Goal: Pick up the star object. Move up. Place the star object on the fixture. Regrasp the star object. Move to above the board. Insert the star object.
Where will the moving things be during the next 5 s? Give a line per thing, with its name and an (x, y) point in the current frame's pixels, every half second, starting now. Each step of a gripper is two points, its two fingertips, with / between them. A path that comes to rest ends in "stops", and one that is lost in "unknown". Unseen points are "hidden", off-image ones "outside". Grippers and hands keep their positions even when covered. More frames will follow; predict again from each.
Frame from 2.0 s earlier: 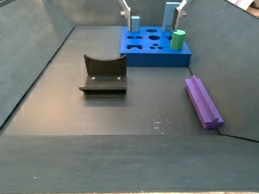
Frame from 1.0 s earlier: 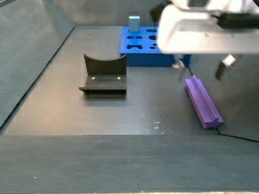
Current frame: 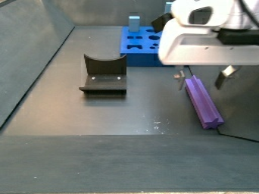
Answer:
purple star peg: (204, 102) (204, 102) (202, 102) (201, 102) (189, 102) (189, 102) (186, 103) (185, 99) (187, 93) (189, 86) (191, 75)
gripper: (181, 88)/(215, 87) (173, 94)/(206, 93) (178, 103)/(211, 101) (177, 103)/(209, 102) (164, 108)/(196, 107) (165, 110)/(197, 109) (175, 111)/(189, 110) (174, 109)/(188, 109) (175, 104)/(190, 104) (178, 94)/(193, 94) (179, 84)/(196, 84)

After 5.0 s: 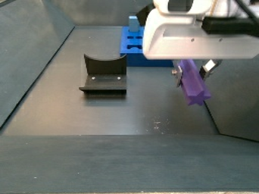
purple star peg: (191, 75) (196, 63) (202, 47) (190, 24) (172, 11) (156, 4) (143, 6) (131, 11) (120, 13) (110, 12) (106, 22)
gripper: (179, 84)/(196, 84) (183, 73)/(200, 73) (188, 58)/(207, 58) (180, 38)/(199, 39) (158, 22)/(176, 24) (145, 15)/(162, 16) (134, 15)/(150, 16) (121, 18)/(137, 19) (111, 17)/(127, 19) (102, 17)/(118, 17) (98, 25)/(113, 25)

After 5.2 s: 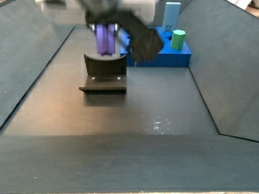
purple star peg: (106, 27) (104, 46) (104, 59) stops
gripper: (98, 33)/(113, 33) (98, 56)/(111, 56) (97, 65)/(110, 65) (88, 57)/(117, 58) (84, 39)/(116, 39) (81, 15)/(114, 14) outside outside outside outside outside

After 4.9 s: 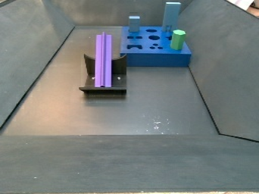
purple star peg: (104, 60) (104, 60) (104, 60) (104, 60) (104, 59) (107, 52) (110, 37) (111, 18) (112, 6) hidden hidden
gripper: outside outside (86, 8)/(120, 4) (90, 30)/(120, 26) (91, 46)/(120, 43) (100, 42)/(113, 41) (101, 26)/(116, 24) (101, 3)/(117, 1) outside outside outside

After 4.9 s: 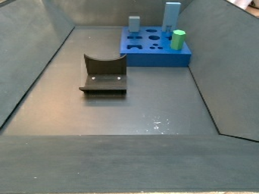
purple star peg: hidden hidden hidden (151, 2) (161, 5) (166, 12) (172, 12) (176, 15) stops
gripper: outside outside outside outside outside outside outside (173, 0)/(184, 1) stops

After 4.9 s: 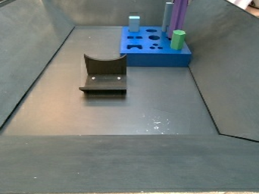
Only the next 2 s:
purple star peg: (177, 15) (174, 17) (174, 18) (174, 23) (173, 27)
gripper: (175, 2)/(186, 3) (171, 2)/(181, 4) (171, 3)/(181, 5) (170, 11)/(180, 13) (169, 16)/(179, 19)

